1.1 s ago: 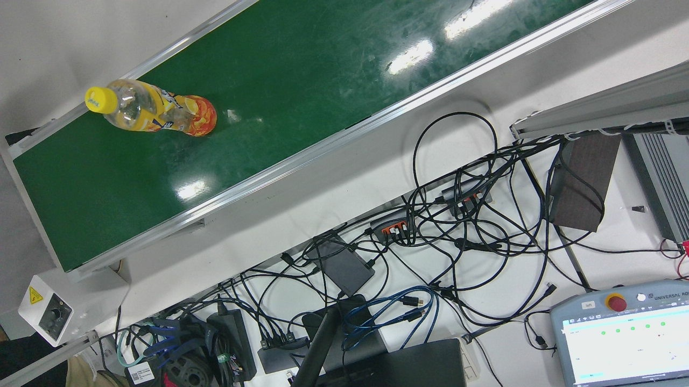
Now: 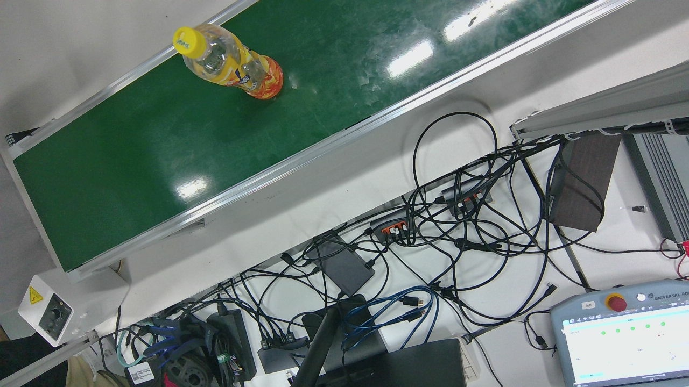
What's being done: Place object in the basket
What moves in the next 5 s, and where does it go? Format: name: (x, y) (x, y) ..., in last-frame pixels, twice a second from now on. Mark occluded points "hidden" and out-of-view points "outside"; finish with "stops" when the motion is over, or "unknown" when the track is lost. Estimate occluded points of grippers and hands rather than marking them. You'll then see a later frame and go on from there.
yellow-capped plastic drink bottle: (229, 62) (271, 39) (313, 15) (340, 0) hidden hidden hidden hidden hidden hidden hidden

